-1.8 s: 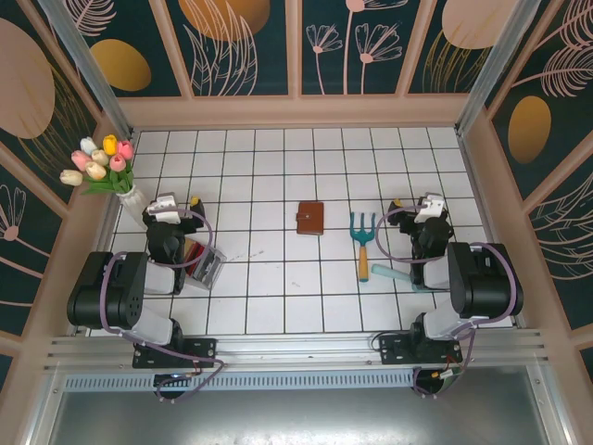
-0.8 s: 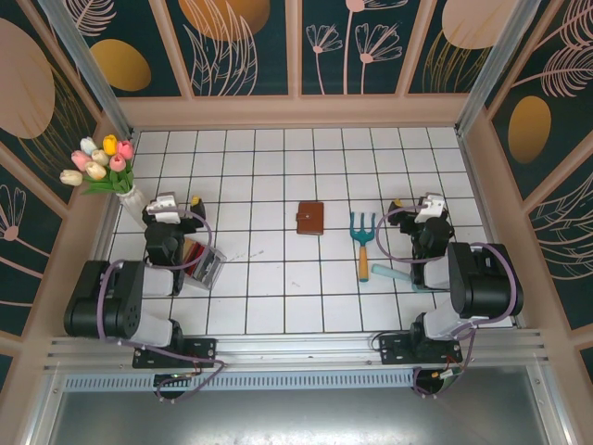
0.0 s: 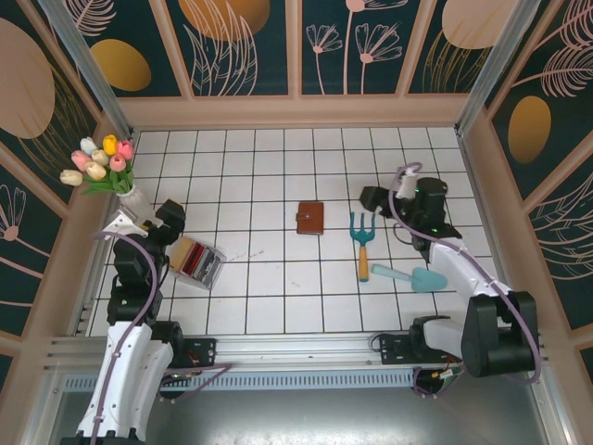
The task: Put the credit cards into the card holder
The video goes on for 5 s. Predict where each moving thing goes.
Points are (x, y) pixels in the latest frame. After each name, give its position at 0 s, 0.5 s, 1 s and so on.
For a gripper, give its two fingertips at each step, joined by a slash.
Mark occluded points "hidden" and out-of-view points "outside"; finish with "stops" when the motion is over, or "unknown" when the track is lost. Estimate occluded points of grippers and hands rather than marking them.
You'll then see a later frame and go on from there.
brown leather card holder: (310, 218) (310, 218) (311, 239) (313, 281) (311, 277) (300, 263) (301, 263) (302, 262) (302, 261) (304, 263) (307, 261)
robot's left gripper: (150, 221)/(171, 201) (189, 230)/(206, 212) (195, 235)/(212, 217) (226, 232)/(245, 219) (237, 235)/(258, 222) (243, 234)/(262, 223) (285, 222)/(304, 217) (298, 229)/(315, 226) (296, 247)/(310, 245) (290, 261)/(301, 258) (297, 257)/(302, 255)
robot's right gripper: (362, 190)/(381, 194) (305, 194)/(315, 195) (300, 221)/(309, 221) (306, 251)/(315, 248) (321, 285)/(328, 283) (315, 253)/(322, 251) (314, 259)/(319, 258) (302, 288)/(307, 287) (318, 270)/(324, 270) (320, 255)/(326, 256) (318, 253)/(324, 254)

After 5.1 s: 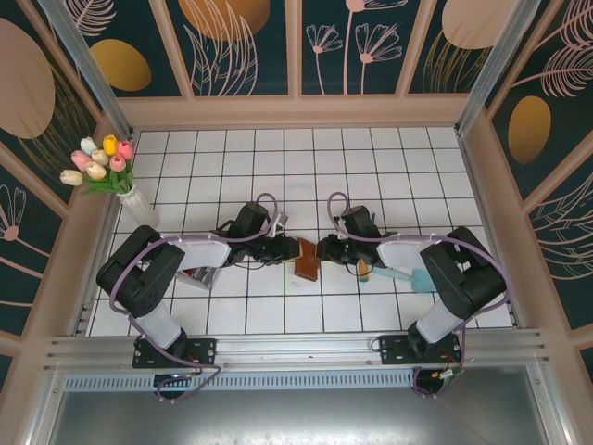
clear plastic box of cards: (196, 263) (196, 263) (196, 263) (196, 263) (196, 263) (196, 263) (196, 263) (197, 263) (199, 262) (204, 253) (210, 244)
gold credit card with black stripe: hidden hidden hidden hidden (181, 252) (181, 252) (181, 252) (181, 252) (183, 249) (190, 240) (197, 231)
robot's left gripper: (298, 256)/(302, 254) (299, 252)/(300, 251) (297, 253)/(298, 252) (295, 254)/(296, 253) (293, 254)/(295, 254) (292, 255)/(294, 254) (271, 257)/(283, 253) (199, 247)/(226, 229) (173, 290)/(193, 262) (187, 277)/(202, 249) (197, 261)/(219, 239)
robot's right gripper: (317, 252)/(323, 254) (312, 250)/(322, 251) (303, 254)/(317, 255) (310, 252)/(315, 252) (322, 245)/(337, 247) (318, 257)/(324, 257) (328, 263)/(333, 263) (311, 228)/(330, 228) (255, 218)/(272, 215) (252, 222)/(269, 219) (251, 221)/(262, 221)

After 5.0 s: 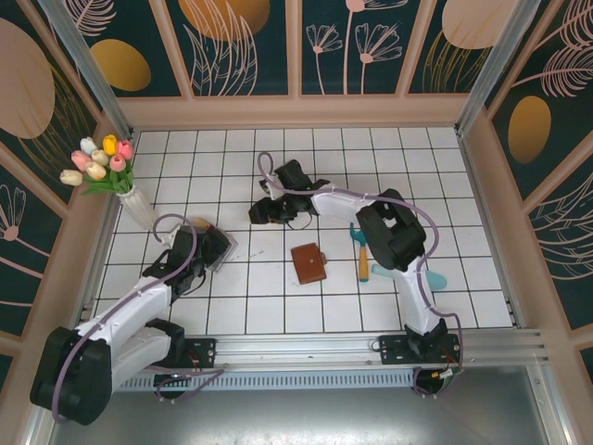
clear plastic box of cards: (210, 244) (243, 234) (275, 224) (302, 216) (309, 216) (315, 216) (320, 216) stops
gold credit card with black stripe: (197, 231) (238, 221) (279, 211) (314, 203) (321, 205) (328, 206) (334, 207) stops
robot's left gripper: (197, 260)/(219, 239) (210, 242)/(232, 223) (246, 220)/(265, 204) (296, 201)/(315, 189) (298, 198)/(321, 188) (289, 218)/(309, 203) (300, 215)/(319, 200) (293, 218)/(312, 204) (295, 211)/(303, 206) stops
robot's right gripper: (251, 221)/(261, 221) (237, 213)/(241, 213) (281, 212)/(285, 213) (325, 225)/(330, 227) (338, 217)/(348, 220) (327, 195)/(342, 201) (324, 205)/(338, 212) (336, 189)/(355, 190) (330, 193)/(350, 191) (331, 196)/(351, 193) (331, 205)/(351, 199)

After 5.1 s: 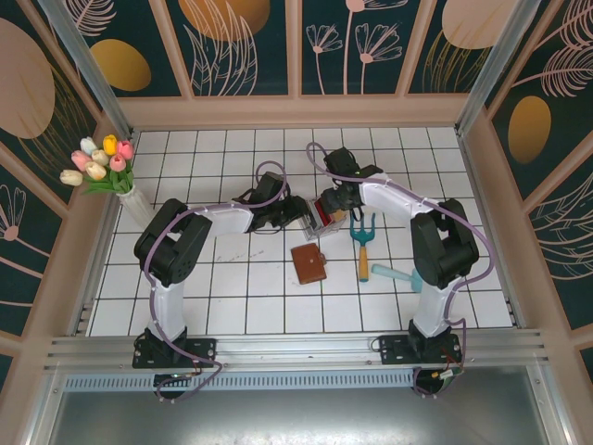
gold credit card with black stripe: (335, 208) (335, 208) (336, 207) (337, 206) (338, 204) (338, 200) (337, 189) (327, 189) (326, 189) (335, 217) (329, 249)
robot's left gripper: (296, 215)/(305, 210) (296, 215)/(305, 210) (296, 215)/(305, 210) (296, 215)/(305, 210) (296, 215)/(305, 210) (295, 216)/(305, 210) (287, 206)/(304, 195) (314, 188)/(318, 183) (318, 185)/(318, 184) (300, 209)/(312, 199) (274, 236)/(291, 226)
robot's right gripper: (332, 205)/(352, 199) (333, 204)/(349, 198) (335, 201)/(347, 197) (336, 199)/(341, 197) (337, 197)/(341, 196) (335, 194)/(336, 193) (344, 181)/(344, 181) (329, 183)/(330, 183) (332, 185)/(333, 186) (342, 207)/(342, 207) (322, 251)/(323, 250)

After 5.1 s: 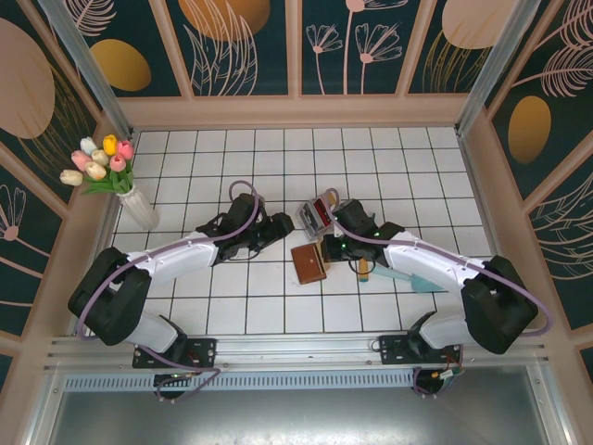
brown leather card holder: (309, 263) (309, 263) (308, 264) (305, 266) (299, 267) (294, 270) (289, 272) (281, 275) (273, 278) stops
gold credit card with black stripe: (327, 255) (328, 255) (326, 255) (312, 252) (305, 252) (299, 253) (293, 254) (288, 257) (284, 260) (283, 263) (287, 266)
robot's left gripper: (274, 236)/(291, 226) (277, 243)/(293, 235) (284, 257)/(300, 250) (285, 256)/(304, 247) (284, 254)/(296, 248) (277, 259)/(289, 251) (267, 260)/(281, 251) (264, 264)/(276, 256) (266, 262)/(271, 259) (251, 264)/(269, 252) (247, 282)/(261, 273)
robot's right gripper: (324, 251)/(325, 251) (331, 249)/(331, 249) (326, 251)/(326, 251) (314, 246)/(314, 246) (307, 248)/(307, 248) (301, 250)/(302, 250) (296, 248)/(296, 248) (290, 256)/(290, 256) (284, 257)/(285, 257) (286, 257)/(286, 257) (289, 261)/(290, 261)

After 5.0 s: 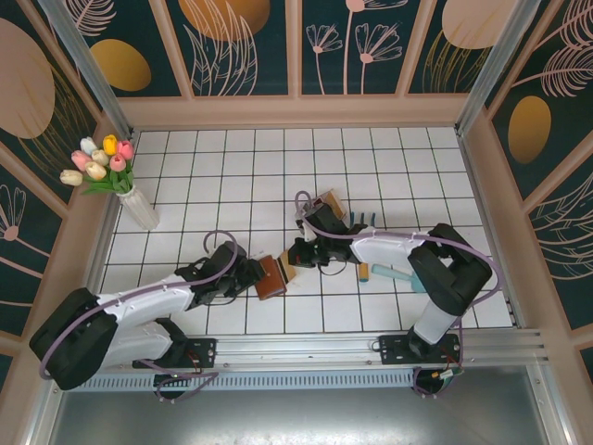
brown leather card holder: (269, 277) (280, 273) (307, 262) (302, 263) (297, 263) (297, 263) (295, 263) (292, 263) (292, 265) (293, 265) (297, 264)
gold credit card with black stripe: (287, 266) (296, 262) (320, 255) (313, 255) (307, 255) (306, 253) (303, 254) (301, 257) (300, 257) (300, 257) (317, 251)
robot's left gripper: (247, 281)/(261, 273) (266, 272)/(277, 265) (292, 258)/(309, 249) (284, 256)/(305, 247) (290, 254)/(301, 249) (294, 250)/(298, 248) (290, 247)/(291, 247) (272, 248)/(272, 248) (260, 261)/(267, 259) (263, 265)/(272, 262) (271, 261)/(272, 261)
robot's right gripper: (289, 261)/(290, 261) (296, 259)/(296, 259) (320, 251)/(320, 251) (314, 251)/(314, 251) (310, 251)/(310, 251) (307, 248)/(307, 248) (309, 248)/(309, 249) (306, 252)/(306, 253) (299, 252)/(299, 252) (300, 253)/(301, 253) (317, 244)/(318, 244)

